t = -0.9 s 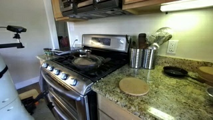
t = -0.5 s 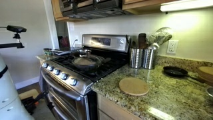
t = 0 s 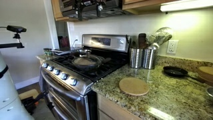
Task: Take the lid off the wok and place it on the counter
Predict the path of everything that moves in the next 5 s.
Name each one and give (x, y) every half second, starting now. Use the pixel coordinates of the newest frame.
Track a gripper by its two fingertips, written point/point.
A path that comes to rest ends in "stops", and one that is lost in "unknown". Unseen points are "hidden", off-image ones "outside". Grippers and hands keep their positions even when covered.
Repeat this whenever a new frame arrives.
shiny metal lid with knob: (87, 60) (87, 60) (87, 60) (87, 60) (87, 60) (87, 60) (87, 60) (87, 60) (87, 60) (87, 60) (88, 54)
gripper: (99, 17)/(82, 20) (97, 31)/(84, 33) (95, 35)/(82, 36) (94, 41)/(83, 41) (95, 49)/(85, 48) (93, 51)/(83, 49) (93, 52)/(84, 51) (94, 54)/(85, 53) (91, 55)/(86, 54) (90, 55)/(86, 55) (90, 49)/(85, 49)

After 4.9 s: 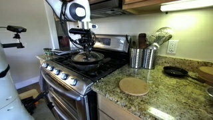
shiny metal lid with knob: (88, 56) (89, 48) (100, 45) (113, 50) (124, 59) (134, 68) (135, 77) (134, 81) (133, 85) stops
gripper: (90, 52)/(85, 51) (91, 43)/(86, 42) (102, 40)/(97, 40) (115, 44)/(110, 43) (126, 54)/(121, 53) (135, 61)/(130, 59) (135, 71)/(130, 69) (135, 77)/(130, 74) (134, 80)/(129, 76) (136, 81)/(130, 76) (136, 65)/(126, 60)

